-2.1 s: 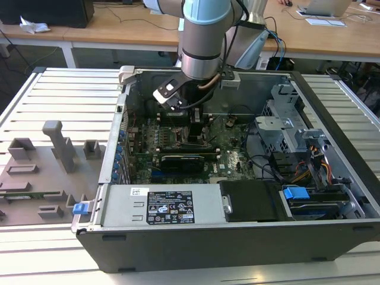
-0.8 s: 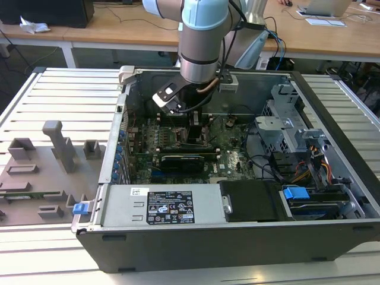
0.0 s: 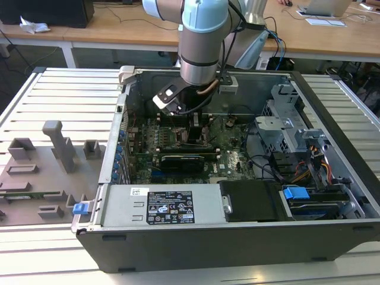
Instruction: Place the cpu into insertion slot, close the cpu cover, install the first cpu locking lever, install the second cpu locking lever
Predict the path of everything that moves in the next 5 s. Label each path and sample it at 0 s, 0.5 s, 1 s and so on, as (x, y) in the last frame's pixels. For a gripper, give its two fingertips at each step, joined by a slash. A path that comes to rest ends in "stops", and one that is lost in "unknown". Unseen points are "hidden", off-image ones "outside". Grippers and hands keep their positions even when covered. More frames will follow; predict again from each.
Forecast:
gripper: (191, 144)/(190, 132) (191, 144)/(190, 132) (192, 144)/(190, 131) (192, 140)/(190, 127) (192, 135)/(191, 128) (192, 128)/(192, 127) (192, 124)/(192, 124) (192, 120)/(192, 120) stops

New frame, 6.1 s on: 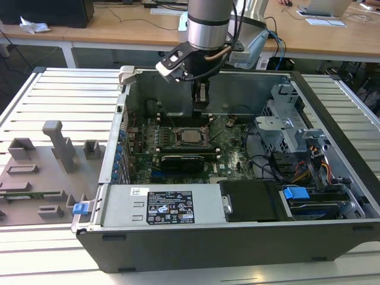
metal CPU socket cover: (213, 129) (213, 129) (213, 129) (213, 129) (212, 128) (211, 128) (208, 127) (205, 127) (202, 127) (199, 129) (196, 131)
gripper: (197, 117)/(197, 117) (213, 117)/(213, 117) (226, 117)/(226, 117) (229, 121)/(229, 121) (227, 124)/(227, 123) (222, 124)/(222, 123) (219, 124)/(219, 123) (214, 124)/(214, 124) (211, 124)/(211, 124) (207, 124)/(207, 124) (203, 124)/(203, 124)

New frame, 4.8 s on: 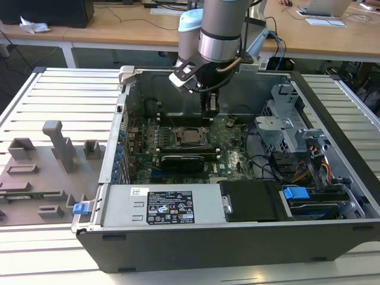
metal CPU socket cover: (197, 130) (195, 132) (193, 134) stops
gripper: (205, 124)/(205, 124) (200, 126)/(200, 126) (189, 130)/(189, 130) (180, 134)/(180, 134) (179, 136)/(179, 135) (180, 136)/(180, 136) (189, 136)/(189, 136) (197, 136)/(197, 136) (199, 134)/(199, 134) (188, 134)/(188, 134) (180, 134)/(180, 134)

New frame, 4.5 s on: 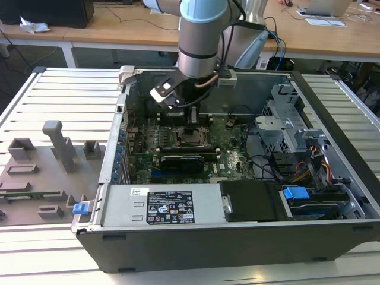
gripper: (188, 134)/(188, 134) (180, 134)/(180, 134) (176, 135)/(176, 134) (176, 134)/(176, 134) (176, 134)/(176, 134) (180, 134)/(180, 134) (187, 133)/(187, 133) (190, 132)/(190, 132) (191, 135)/(191, 135) (192, 131)/(192, 131) (193, 127)/(193, 127)

